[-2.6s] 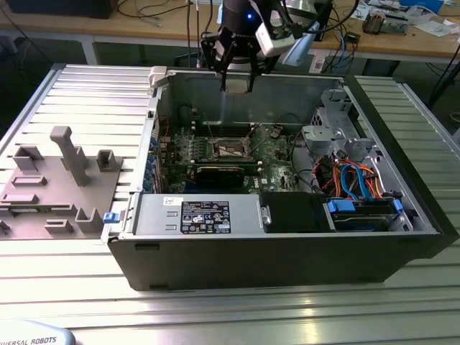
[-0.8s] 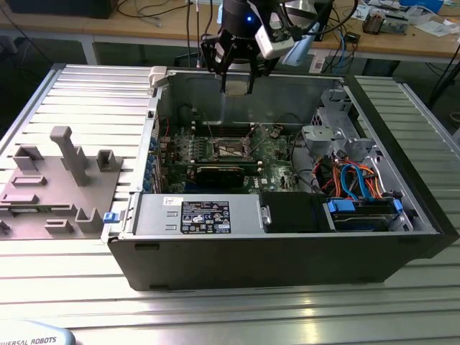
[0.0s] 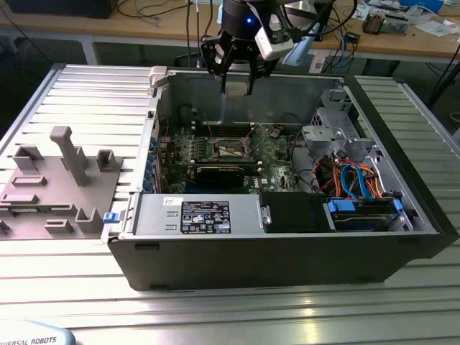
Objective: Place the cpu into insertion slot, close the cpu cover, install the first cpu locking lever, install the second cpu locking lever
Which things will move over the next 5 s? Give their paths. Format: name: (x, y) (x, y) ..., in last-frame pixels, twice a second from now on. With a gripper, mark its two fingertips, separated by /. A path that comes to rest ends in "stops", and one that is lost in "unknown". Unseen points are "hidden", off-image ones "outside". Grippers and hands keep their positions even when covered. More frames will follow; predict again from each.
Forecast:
silver CPU chip: (236, 89) (236, 90) (236, 90) (236, 91) (236, 92) (236, 93) (235, 95) stops
gripper: (247, 93)/(224, 92) (247, 94)/(224, 92) (247, 94)/(224, 93) (247, 95)/(224, 93) (246, 96)/(224, 94) (246, 97)/(224, 95) (246, 101)/(224, 99) stops

